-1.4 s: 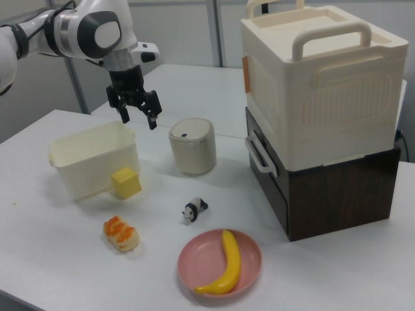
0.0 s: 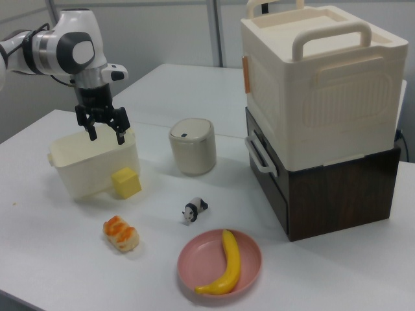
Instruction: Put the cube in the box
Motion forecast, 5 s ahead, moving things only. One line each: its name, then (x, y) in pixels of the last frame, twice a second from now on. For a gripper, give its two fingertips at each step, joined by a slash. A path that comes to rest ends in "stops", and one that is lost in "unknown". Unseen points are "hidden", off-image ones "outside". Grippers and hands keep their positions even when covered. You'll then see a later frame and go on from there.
yellow cube: (126, 183) (126, 183) (126, 183) (126, 183) (126, 183) (126, 183) (126, 183) (127, 181) (132, 174) (127, 168) (107, 162)
gripper: (121, 144)/(96, 140) (118, 147)/(92, 143) (122, 143)/(93, 143) (114, 147)/(82, 153) (116, 158)/(85, 165) (150, 166)/(122, 176) (148, 168)/(121, 181) (139, 180)/(113, 193) (137, 184)/(121, 193) (144, 156)/(125, 163) (114, 135)/(93, 141)

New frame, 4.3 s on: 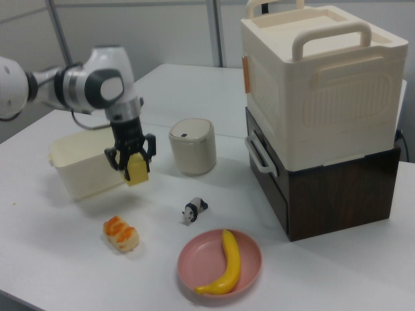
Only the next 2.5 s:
yellow cube: (134, 170) (114, 164) (94, 159) (91, 159) (93, 160) (95, 162)
gripper: (147, 173)/(129, 181) (128, 140)/(107, 146) (103, 138)/(76, 145) (107, 135)/(76, 142) (134, 136)/(106, 134) (150, 136)/(127, 133)

